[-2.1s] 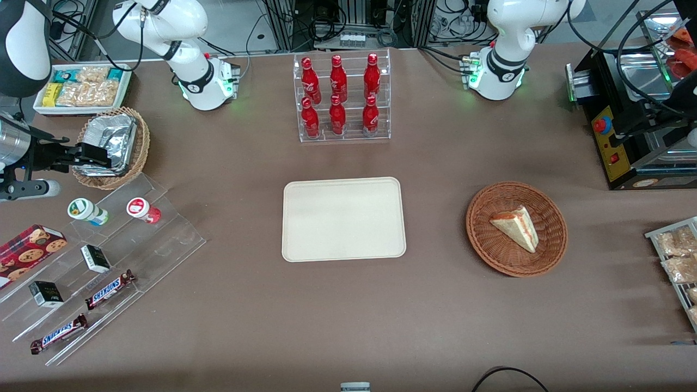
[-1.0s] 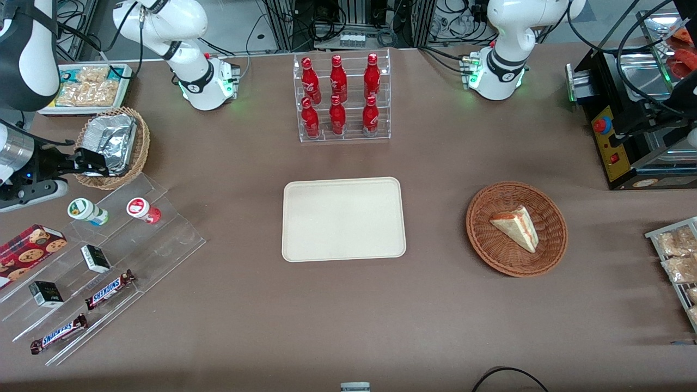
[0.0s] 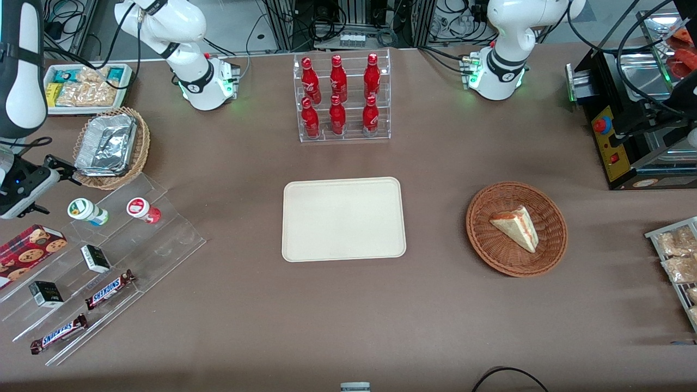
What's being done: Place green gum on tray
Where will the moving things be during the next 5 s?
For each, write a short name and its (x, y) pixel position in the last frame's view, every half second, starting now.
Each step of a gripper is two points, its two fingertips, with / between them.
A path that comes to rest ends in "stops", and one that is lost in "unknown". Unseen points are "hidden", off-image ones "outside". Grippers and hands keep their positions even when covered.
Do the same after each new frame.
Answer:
gripper: (48, 211)/(78, 185) (53, 220)/(81, 194) (62, 223)/(88, 198) (69, 223)/(94, 199) (77, 220)/(92, 204) (77, 220)/(92, 204) (91, 219)/(108, 203) (159, 213)/(177, 200) (231, 200)/(251, 192) (289, 209)/(308, 204) (318, 214)/(336, 212)

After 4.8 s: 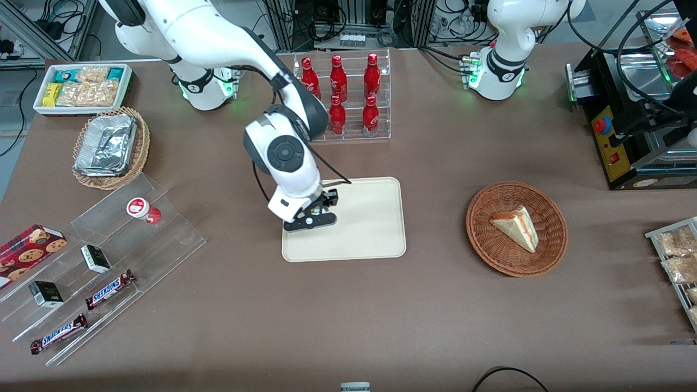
gripper: (308, 212)/(327, 209) (328, 220)/(346, 218) (329, 221)/(347, 219) (327, 224)/(351, 221) (327, 225)/(355, 222) (317, 223)/(346, 216) (300, 211)/(332, 204) (269, 207)/(303, 200) (229, 213)/(264, 207) (163, 204)/(198, 198) (115, 189)/(151, 184)

